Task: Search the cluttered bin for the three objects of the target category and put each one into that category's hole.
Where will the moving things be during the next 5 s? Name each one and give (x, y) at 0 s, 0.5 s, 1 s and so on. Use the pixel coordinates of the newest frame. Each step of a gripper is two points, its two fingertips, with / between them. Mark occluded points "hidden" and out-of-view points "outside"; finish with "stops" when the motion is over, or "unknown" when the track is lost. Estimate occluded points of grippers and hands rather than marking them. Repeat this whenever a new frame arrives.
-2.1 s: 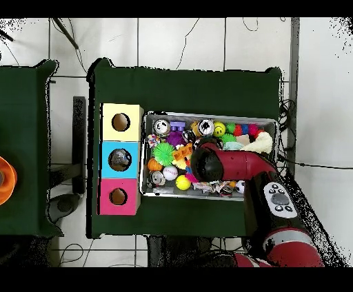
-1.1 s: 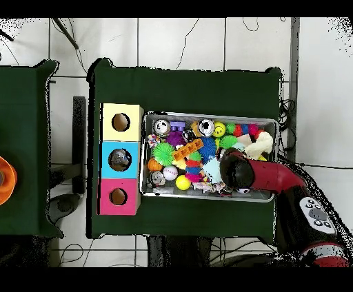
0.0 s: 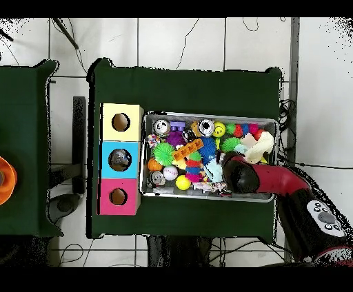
light blue cloth: (226, 163) (224, 163) (226, 165) (232, 170) (232, 170) (233, 171) (236, 175) (242, 178) stops
gripper: (222, 152)/(232, 153) (217, 152)/(227, 152) (221, 157)/(232, 158) (232, 170)/(242, 172) (233, 171)/(244, 172) (234, 171)/(245, 172) (238, 175)/(249, 177) (249, 195)/(259, 198) (250, 216)/(261, 218) (240, 217)/(250, 217) (225, 204)/(235, 204)

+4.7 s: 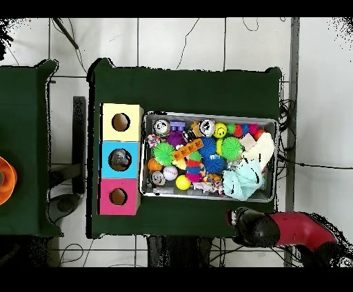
gripper: (233, 213)/(243, 213) (223, 198)/(234, 198) (224, 189)/(234, 189) (227, 189)/(232, 189) (231, 187)/(231, 187) (232, 186)/(232, 186) (239, 190)/(239, 190) (244, 184)/(244, 184) (238, 177)/(250, 177) (240, 168)/(252, 168) (236, 160)/(247, 159)

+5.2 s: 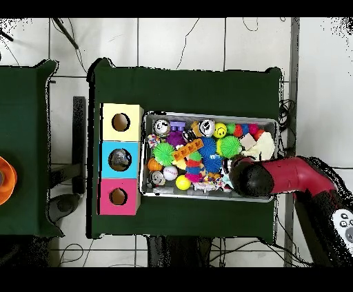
light blue cloth: (243, 177) (243, 177) (247, 179) (250, 181) (252, 182) (252, 182) (252, 182) (250, 182) (247, 180) (244, 177) (237, 165)
gripper: (231, 160)/(242, 158) (225, 171)/(236, 169) (233, 182)/(244, 181) (240, 185)/(251, 185) (251, 187)/(251, 187) (252, 188)/(252, 188) (255, 187)/(255, 187) (257, 189)/(257, 189) (258, 189)/(258, 189) (261, 177)/(261, 177) (259, 165)/(259, 165)

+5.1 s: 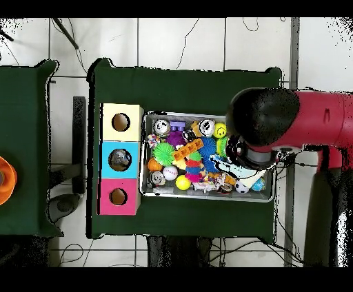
light blue cloth: (234, 162) (216, 149) (193, 145) (165, 144) (165, 147) (168, 147) stops
gripper: (257, 160)/(257, 160) (240, 145)/(240, 145) (208, 140)/(208, 140) (175, 138)/(175, 138) (165, 146)/(179, 144) (179, 147)/(195, 146) (217, 148)/(233, 150) (269, 147)/(283, 150) (270, 145)/(283, 147) (243, 147)/(256, 146) (236, 144)/(249, 142)

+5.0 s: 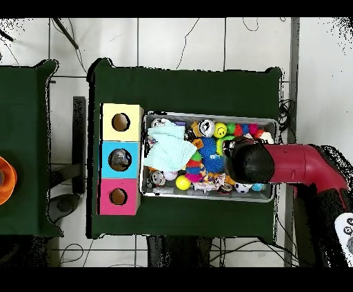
gripper: (238, 142)/(251, 141) (244, 140)/(256, 139) (232, 145)/(244, 143) (223, 145)/(234, 143) (223, 145)/(234, 143) (230, 148)/(241, 147) (233, 150)/(244, 149) (229, 151)/(240, 149) (225, 150)/(235, 148) (227, 154)/(238, 152) (235, 161)/(246, 160)

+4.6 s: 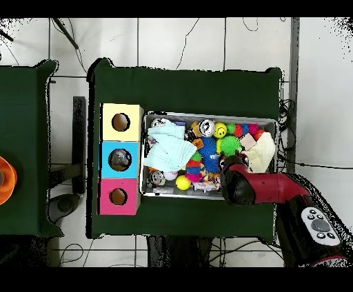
gripper: (227, 153)/(237, 152) (235, 160)/(245, 159) (240, 169)/(251, 168) (235, 174)/(245, 172) (233, 176)/(243, 174) (234, 175)/(245, 174) (233, 174)/(243, 172) (229, 170)/(239, 168) stops

